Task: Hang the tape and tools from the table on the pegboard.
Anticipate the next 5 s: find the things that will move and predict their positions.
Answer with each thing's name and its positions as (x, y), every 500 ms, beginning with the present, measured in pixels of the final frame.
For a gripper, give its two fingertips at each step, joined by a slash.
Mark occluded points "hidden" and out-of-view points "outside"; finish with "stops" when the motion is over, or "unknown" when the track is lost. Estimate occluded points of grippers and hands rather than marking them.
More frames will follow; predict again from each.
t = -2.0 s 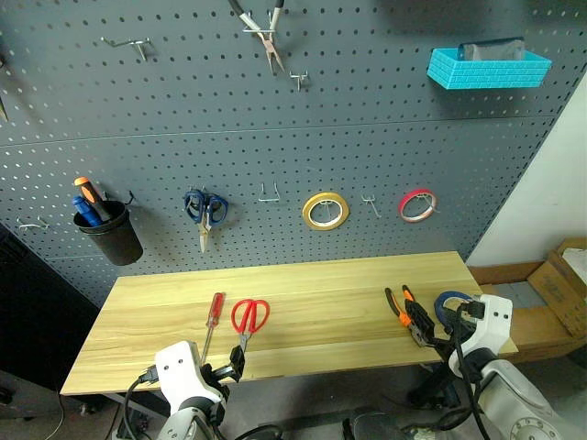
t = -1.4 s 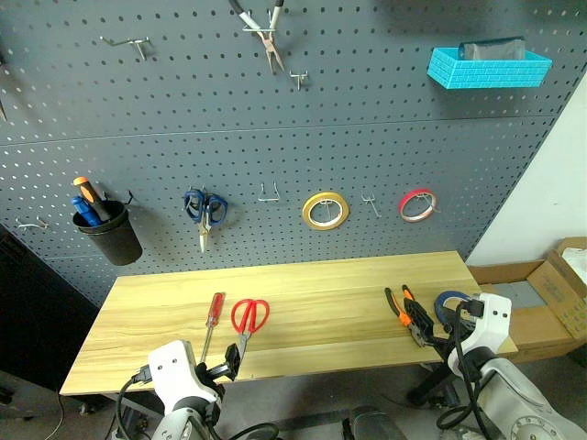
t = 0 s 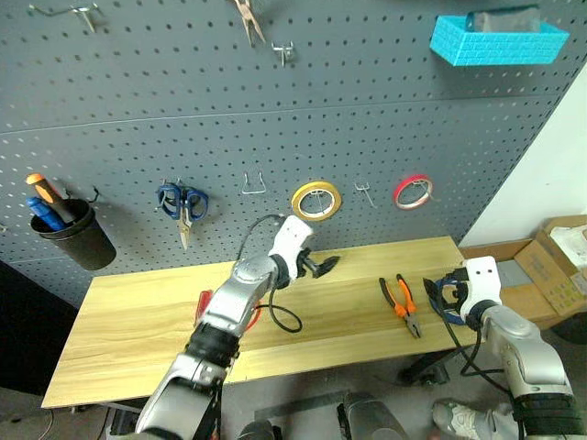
blue tape roll: (455, 301) (459, 281) (462, 274) (461, 275) (461, 247) (415, 215) (389, 202) (386, 219) (380, 222) (369, 218) (375, 208)
orange and black pliers: (401, 305) (408, 289) (411, 282) (411, 282) (405, 285) (396, 302) (402, 311) (404, 315) (404, 312) (404, 307) (404, 299)
red scissors: (239, 326) (233, 310) (233, 303) (233, 302) (230, 313) (238, 329) (243, 334) (247, 335) (246, 332) (244, 327) (242, 320)
red screwdriver: (199, 327) (196, 313) (193, 308) (193, 307) (192, 319) (198, 332) (206, 333) (211, 333) (210, 331) (207, 327) (205, 321)
left gripper: (307, 246)/(340, 257) (373, 263)/(382, 302) (386, 262)/(393, 302) (389, 258)/(396, 298) (379, 251)/(393, 290) (316, 244)/(343, 270) (305, 232)/(334, 255) (306, 231)/(336, 254) (306, 251)/(332, 276) (304, 283)/(326, 313) (305, 285)/(326, 317)
right gripper: (423, 279)/(458, 273) (420, 282)/(453, 269) (431, 283)/(460, 268) (443, 280)/(453, 276) (437, 262)/(445, 258) (384, 235)/(396, 226) (364, 219)/(376, 212) (364, 235)/(375, 229) (369, 256)/(387, 248) (378, 283)/(402, 273) (386, 287)/(410, 277)

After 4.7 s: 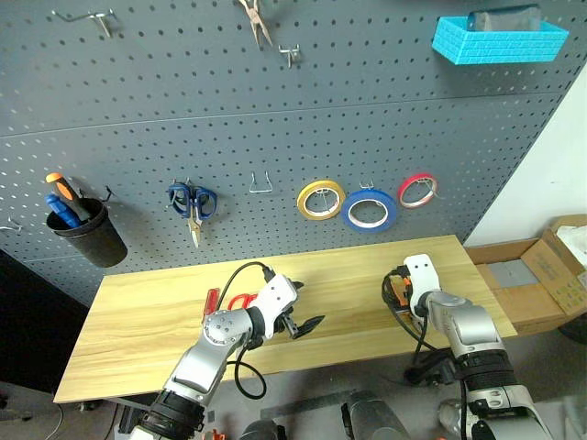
blue tape roll: (369, 211) (378, 206) (386, 202) (385, 203) (387, 203) (394, 203) (407, 204) (405, 204) (399, 204) stops
orange and black pliers: (404, 302) (405, 296) (407, 293) (408, 294) (386, 275) (290, 181) (265, 112) (267, 98) (271, 122) (275, 147) (278, 153)
red scissors: (243, 323) (242, 318) (242, 314) (244, 312) (244, 312) (250, 311) (254, 309) stops
red screwdriver: (206, 324) (204, 320) (203, 317) (205, 315) (206, 314) (211, 312) (215, 308) stops
left gripper: (305, 284)/(325, 315) (306, 286)/(326, 318) (307, 287)/(328, 321) (307, 284)/(328, 318) (297, 279)/(322, 309) (252, 271)/(289, 286) (229, 231)/(268, 243) (235, 214)/(274, 227) (239, 217)/(276, 230) (237, 228)/(275, 238) (229, 266)/(268, 272)
right gripper: (382, 287)/(406, 276) (389, 286)/(413, 278) (395, 285)/(418, 279) (391, 277)/(412, 272) (364, 251)/(384, 244) (271, 175)/(301, 160) (240, 95)/(281, 83) (243, 81)/(283, 67) (249, 114)/(287, 98) (270, 163)/(306, 138) (285, 231)/(311, 191)

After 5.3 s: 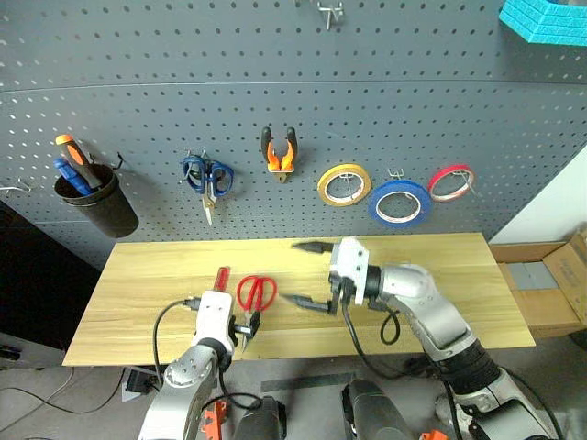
blue tape roll: (400, 203) (411, 207) (413, 208) (414, 209) (413, 209) (415, 208) (419, 208) (422, 208) (421, 209) (435, 217) (424, 214)
orange and black pliers: (280, 154) (291, 155) (293, 155) (296, 154) (298, 154) (299, 153) (299, 153) (300, 153) (303, 152) (321, 155) (310, 156)
red scissors: (254, 306) (260, 304) (262, 304) (263, 304) (263, 303) (264, 302) (265, 302) (264, 300) (256, 286) (271, 274) (263, 277)
red screwdriver: (216, 304) (221, 302) (223, 301) (225, 299) (226, 299) (226, 297) (226, 297) (227, 297) (227, 297) (238, 291) (231, 297)
left gripper: (220, 310)/(259, 311) (221, 327)/(259, 330) (227, 321)/(258, 324) (233, 315)/(257, 319) (240, 312)/(263, 317) (249, 312)/(274, 319) (254, 308)/(273, 313) (257, 307)/(263, 309) (244, 299)/(249, 301) (227, 292)/(232, 294) (241, 280)/(263, 284)
right gripper: (280, 295)/(292, 246) (300, 358)/(295, 310) (297, 353)/(294, 306) (294, 348)/(293, 302) (292, 345)/(292, 300) (293, 342)/(293, 298) (292, 335)/(292, 292) (293, 334)/(293, 291) (293, 320)/(295, 278) (281, 286)/(293, 246) (285, 300)/(294, 260)

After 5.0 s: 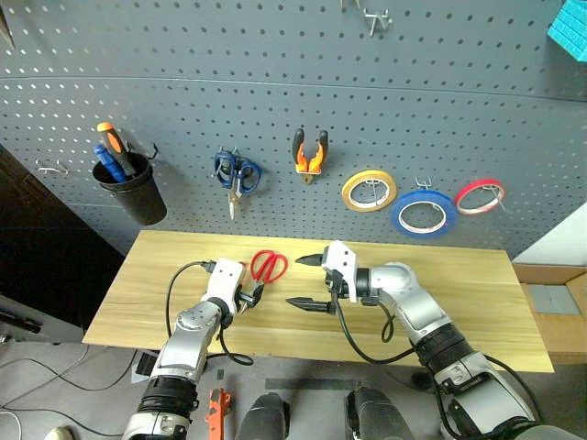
blue tape roll: (424, 214) (424, 212) (422, 211) (419, 210) (416, 210) (418, 210) (419, 211) (425, 215) (420, 223) (416, 225) (411, 225)
orange and black pliers: (310, 156) (309, 154) (306, 154) (302, 155) (300, 155) (302, 154) (303, 154) (308, 159) (311, 170) (309, 174) (307, 176)
red scissors: (263, 277) (263, 275) (264, 276) (263, 276) (262, 278) (261, 281) (260, 284) (251, 257) (242, 210) (231, 208) (235, 217)
left gripper: (241, 280)/(263, 284) (248, 286)/(275, 293) (252, 287)/(276, 294) (254, 287)/(271, 293) (255, 289)/(265, 292) (252, 291)/(260, 293) (249, 292)/(255, 294) (238, 270)/(244, 273) (227, 226)/(233, 229) (218, 226)/(225, 229) (212, 236)/(233, 241)
right gripper: (285, 300)/(294, 260) (285, 302)/(295, 263) (287, 302)/(297, 264) (289, 301)/(299, 264) (290, 298)/(301, 262) (292, 293)/(303, 256) (293, 287)/(305, 250) (299, 267)/(315, 230) (284, 219)/(303, 189) stops

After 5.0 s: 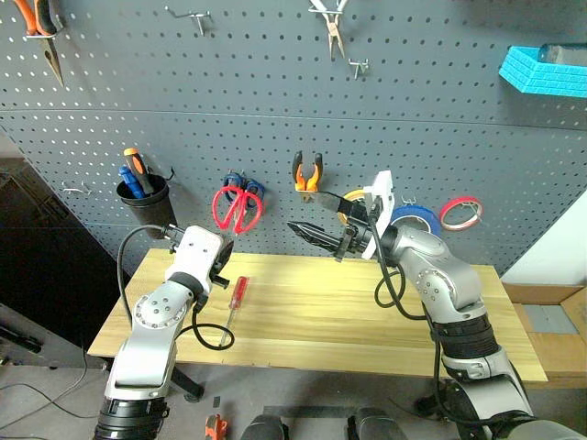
blue tape roll: (411, 225) (409, 225) (412, 214) (414, 205) (413, 203) (415, 203) (418, 203) (424, 207) (429, 210) (424, 208) (422, 206)
orange and black pliers: (307, 176) (305, 176) (300, 160) (294, 150) (292, 149) (293, 148) (296, 146) (305, 148) (311, 148) (308, 146) (306, 145)
red scissors: (235, 217) (238, 208) (228, 192) (219, 182) (217, 181) (218, 181) (219, 180) (222, 178) (227, 179) (224, 179) (223, 178)
red screwdriver: (234, 308) (232, 310) (227, 301) (223, 296) (222, 295) (221, 295) (216, 293) (170, 261) (99, 93) (105, 75) (113, 99)
left gripper: (212, 236)/(233, 241) (209, 262)/(246, 266) (205, 268)/(242, 270) (211, 274)/(244, 277) (215, 279)/(239, 281) (221, 284)/(229, 286) (217, 283)/(225, 285) (172, 251)/(179, 254) (95, 75)/(107, 79) (101, 62)/(115, 65) (108, 90)/(122, 93)
right gripper: (287, 223)/(305, 192) (288, 249)/(310, 214) (268, 275)/(283, 236) (257, 286)/(271, 246) (257, 288)/(270, 247) (256, 289)/(269, 247) (256, 287)/(269, 246) (245, 238)/(271, 203) (197, 202)/(229, 168) (193, 192)/(227, 157) (199, 192)/(232, 157)

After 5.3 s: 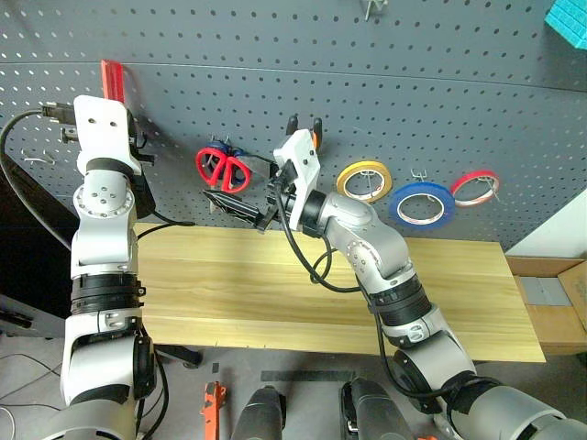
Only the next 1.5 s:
orange and black pliers: (305, 145) (306, 145) (308, 146) (313, 160)
red scissors: (222, 177) (226, 176) (231, 177) (242, 187)
red screwdriver: (118, 114) (131, 144) (139, 155) (162, 167)
left gripper: (112, 107)/(127, 109) (112, 117)/(152, 119) (135, 135)/(192, 136) (216, 254)/(258, 255)
right gripper: (203, 192)/(235, 157) (230, 208)/(257, 170) (264, 233)/(289, 193) (322, 252)/(356, 232)

